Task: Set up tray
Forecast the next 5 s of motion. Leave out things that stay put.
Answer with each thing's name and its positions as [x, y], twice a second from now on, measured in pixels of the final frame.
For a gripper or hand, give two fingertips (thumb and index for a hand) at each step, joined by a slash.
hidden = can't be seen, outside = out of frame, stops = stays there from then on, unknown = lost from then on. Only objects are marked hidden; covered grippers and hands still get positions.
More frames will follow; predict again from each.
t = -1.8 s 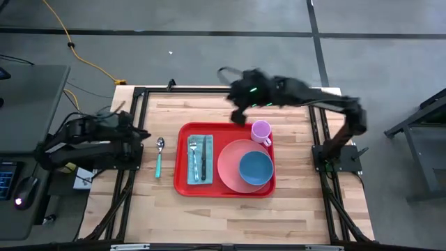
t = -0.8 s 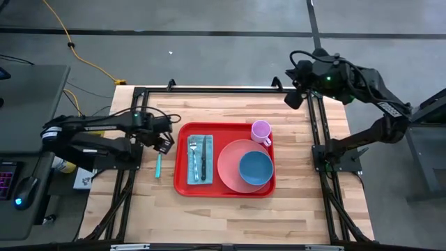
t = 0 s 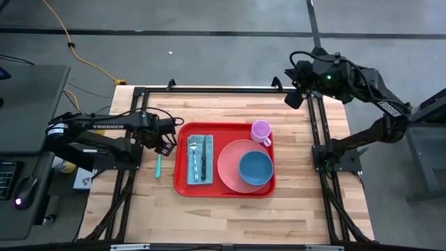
spoon with teal handle: [159, 157] [159, 157] [159, 157] [159, 157] [159, 157] [160, 158] [160, 157] [161, 157] [176, 148] [189, 141] [195, 142]
robot's left gripper: [154, 147]/[160, 150] [155, 151]/[160, 155] [153, 160]/[160, 163] [155, 164]/[162, 166] [156, 166]/[163, 168] [156, 167]/[163, 169] [158, 167]/[162, 168] [160, 166]/[162, 166] [174, 157]/[176, 157] [189, 150]/[191, 150] [196, 151]/[198, 151]
robot's right gripper: [285, 73]/[285, 73] [285, 72]/[285, 72] [287, 72]/[287, 72] [285, 75]/[285, 75] [283, 77]/[283, 77] [284, 77]/[284, 77] [286, 77]/[286, 77] [287, 77]/[287, 77] [288, 78]/[288, 78] [292, 74]/[292, 74] [312, 71]/[312, 71]

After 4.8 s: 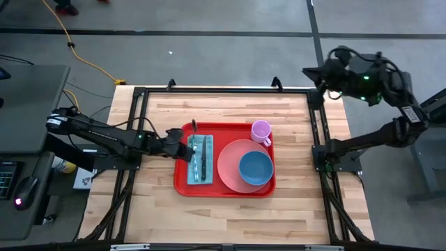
spoon with teal handle: [194, 141] [197, 143] [200, 145] [203, 146] [202, 149] [203, 151] [201, 153] stops
robot's left gripper: [193, 151]/[194, 152] [194, 145]/[195, 145] [185, 150]/[188, 151] [201, 158]/[203, 158] [203, 160]/[205, 160] [202, 161]/[204, 161] [200, 163]/[202, 164] stops
robot's right gripper: [302, 72]/[302, 72] [325, 77]/[325, 77] [332, 83]/[332, 83] [331, 85]/[331, 85] stops

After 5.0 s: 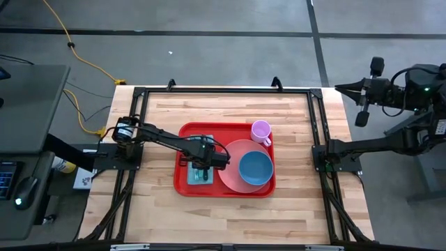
robot's left gripper: [201, 165]/[203, 165] [199, 166]/[201, 166] [200, 166]/[202, 167] [198, 167]/[200, 167] [200, 168]/[202, 168] [199, 167]/[201, 168] [199, 167]/[202, 168] [198, 167]/[203, 168] [195, 155]/[201, 156] [204, 126]/[209, 128] [180, 111]/[184, 113]
robot's right gripper: [332, 88]/[332, 88] [332, 88]/[332, 88] [332, 89]/[332, 89] [334, 89]/[334, 89] [334, 89]/[334, 89] [334, 89]/[334, 89] [334, 89]/[334, 89] [334, 90]/[334, 90] [334, 90]/[334, 90] [338, 92]/[338, 92] [364, 92]/[364, 92]

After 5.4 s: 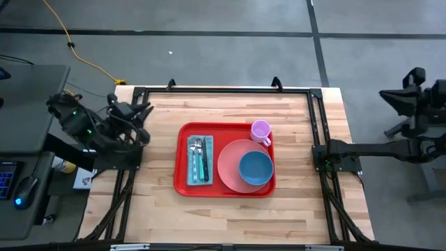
robot's left gripper: [152, 102]/[155, 106] [157, 133]/[159, 137] [177, 157]/[177, 161] [188, 153]/[187, 157] [188, 138]/[188, 142] [180, 130]/[180, 134] [172, 132]/[172, 137] [175, 138]/[174, 143] [178, 143]/[177, 147] [180, 141]/[180, 145] [180, 141]/[180, 145]
robot's right gripper: [375, 93]/[375, 93] [366, 95]/[366, 95] [339, 100]/[339, 100] [330, 101]/[330, 101] [326, 103]/[326, 103] [331, 110]/[331, 110] [307, 119]/[307, 119] [297, 124]/[297, 124] [281, 136]/[281, 136] [280, 132]/[280, 132] [276, 137]/[276, 137]

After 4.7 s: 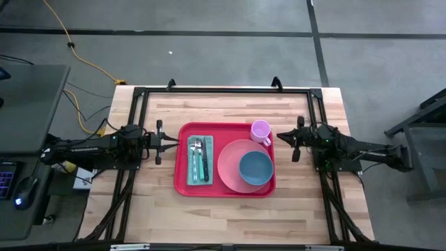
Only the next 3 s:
human hand: outside outside outside [19, 218]/[29, 202] [34, 199]/[38, 185] stops

